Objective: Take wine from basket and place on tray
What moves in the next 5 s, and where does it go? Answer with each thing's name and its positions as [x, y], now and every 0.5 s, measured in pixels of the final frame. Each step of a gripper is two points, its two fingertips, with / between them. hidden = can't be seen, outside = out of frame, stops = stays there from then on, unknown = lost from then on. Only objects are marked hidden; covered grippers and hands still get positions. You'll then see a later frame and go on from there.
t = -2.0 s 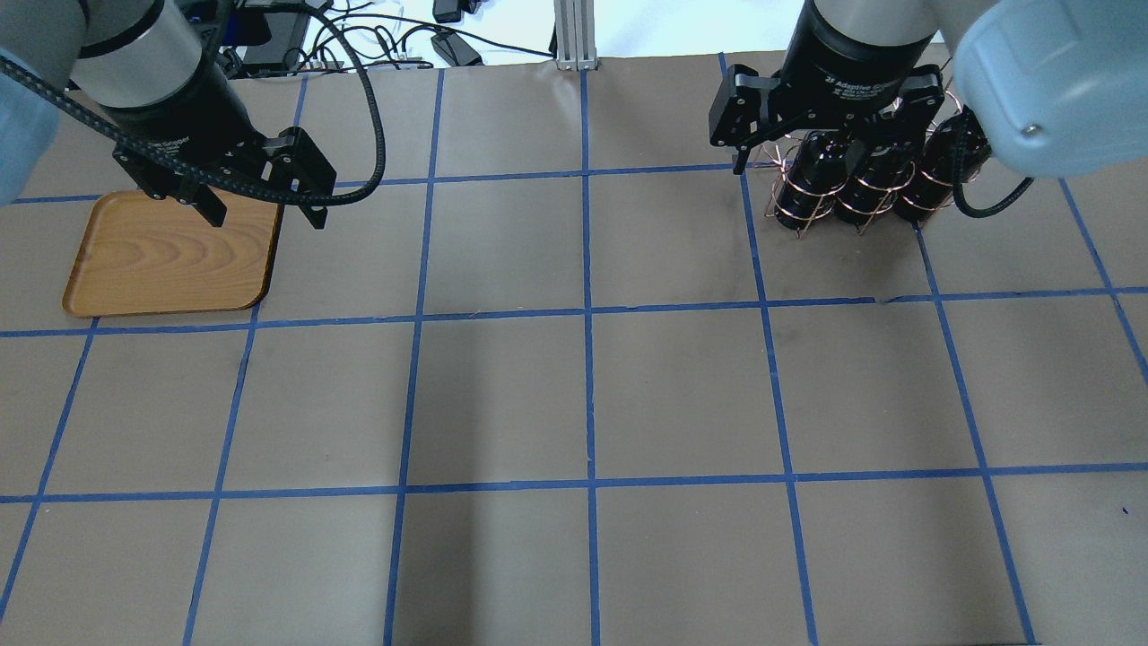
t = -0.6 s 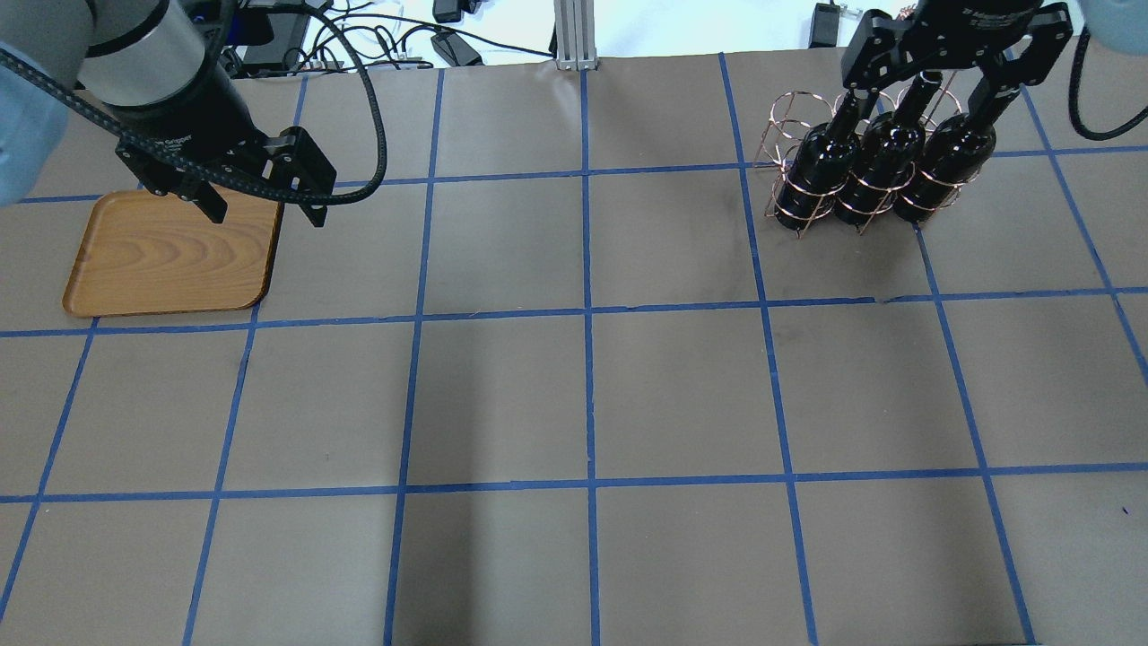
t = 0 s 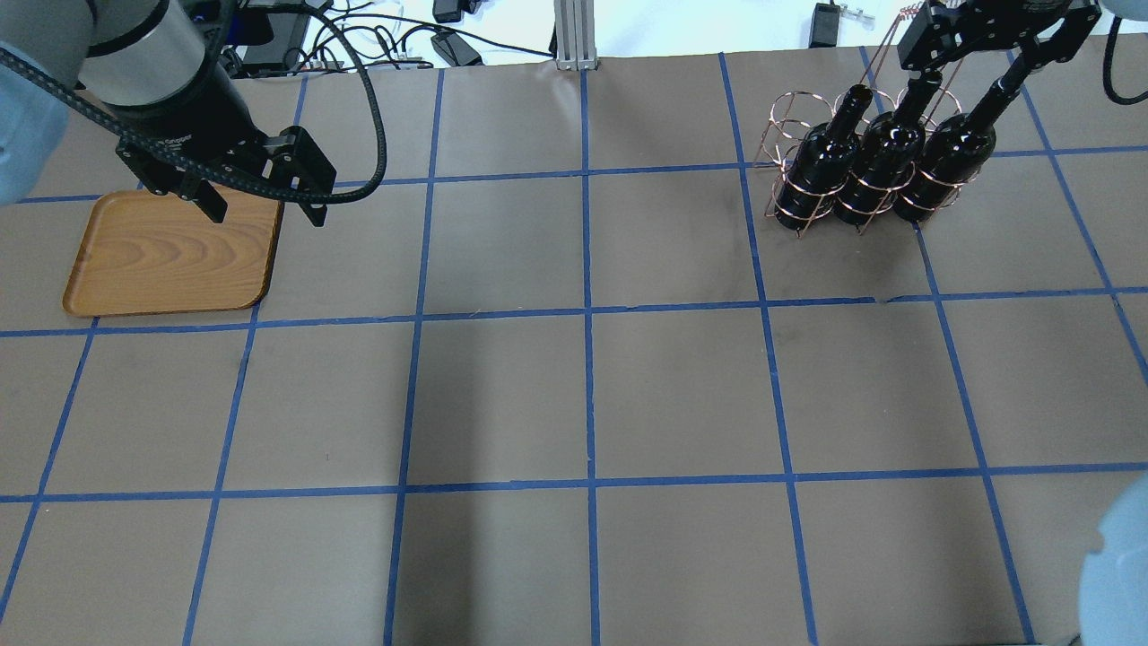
dark wine bottle: [886, 158] [886, 158] [886, 158] [886, 158] [894, 137] [902, 135] [904, 165] [800, 242] [666, 284] [534, 303] [490, 325]
robot's left gripper: [232, 213]/[323, 216] [234, 213]/[324, 217] [234, 214]/[324, 217] [236, 214]/[326, 217] [236, 213]/[326, 217] [234, 209]/[325, 213] [230, 207]/[320, 210] [214, 206]/[304, 206] [211, 205]/[301, 206] [178, 196]/[269, 197] [87, 199]/[177, 197]
robot's right gripper: [921, 88]/[1010, 85] [912, 95]/[991, 92] [902, 103]/[970, 98] [900, 103]/[948, 100] [910, 89]/[937, 87] [949, 28]/[981, 26] [946, 73]/[981, 71] [815, 181]/[850, 182] [652, 230]/[682, 234] [522, 255]/[550, 262] [456, 285]/[482, 293]

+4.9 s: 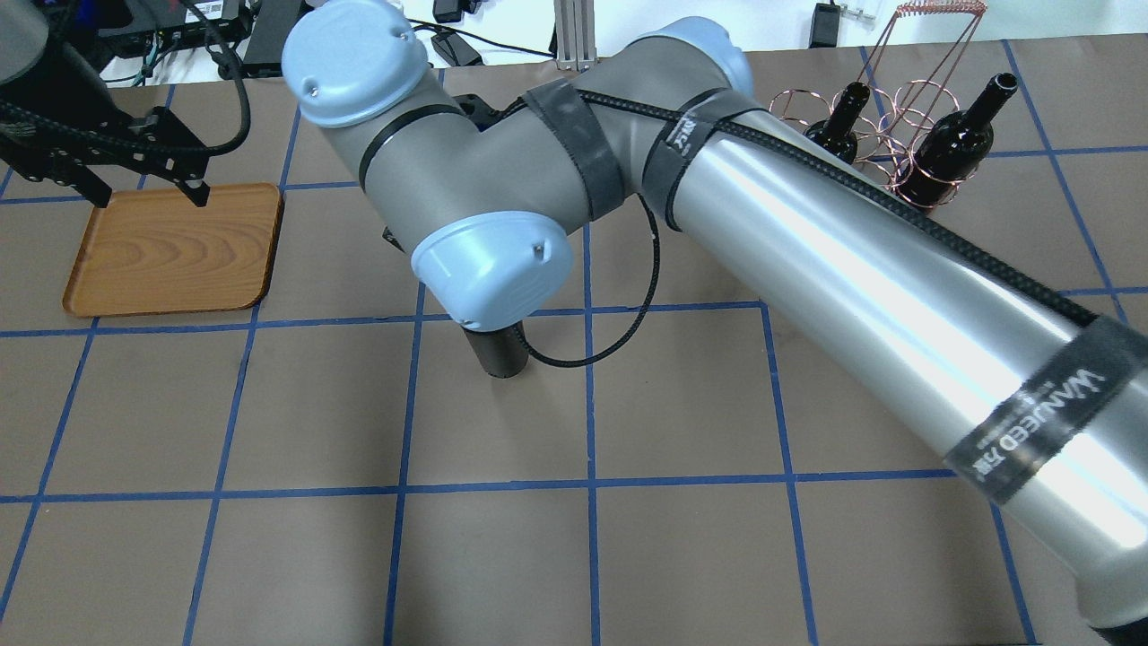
robot's left gripper: [98, 198]/[188, 196] [55, 202]/[145, 203] [54, 206]/[143, 206] [86, 199]/[173, 203] [175, 191]/[263, 197] [294, 205]/[383, 209] [393, 242]/[476, 248] [419, 264]/[499, 271] [426, 293]/[498, 301] [436, 307]/[486, 312] [446, 307]/[478, 310]
robot's right gripper: [459, 282]/[486, 290] [455, 291]/[481, 298] [432, 283]/[496, 303] [449, 247]/[530, 263] [593, 188]/[687, 182] [741, 145]/[845, 140] [771, 177]/[877, 173] [779, 164]/[886, 160] stops

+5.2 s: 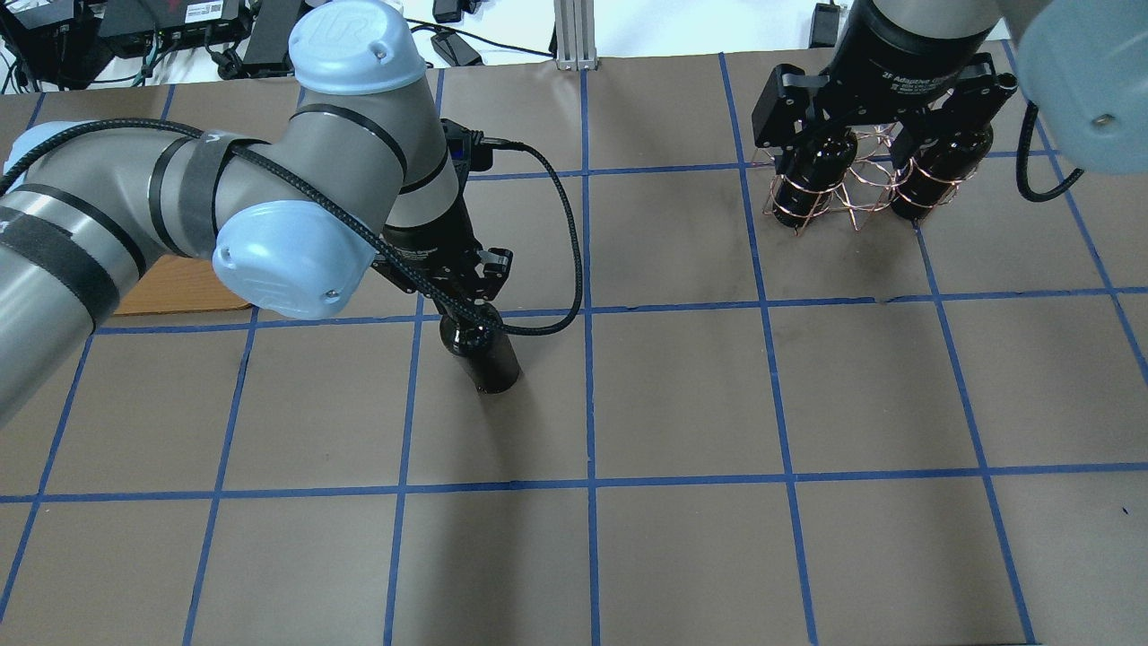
dark wine bottle: [477, 339] [432, 277] [318, 211] [174, 182] [152, 189] [141, 200] stops
robot's left gripper: [449, 303]/[475, 306] [411, 243]/[438, 247] [259, 159]/[286, 165] [113, 129]/[137, 135] [73, 136]/[95, 142] [74, 154]/[96, 160] [72, 159]/[95, 164] [30, 140]/[95, 156] [35, 112]/[117, 117] [168, 104]/[262, 101] [229, 148]/[326, 149]

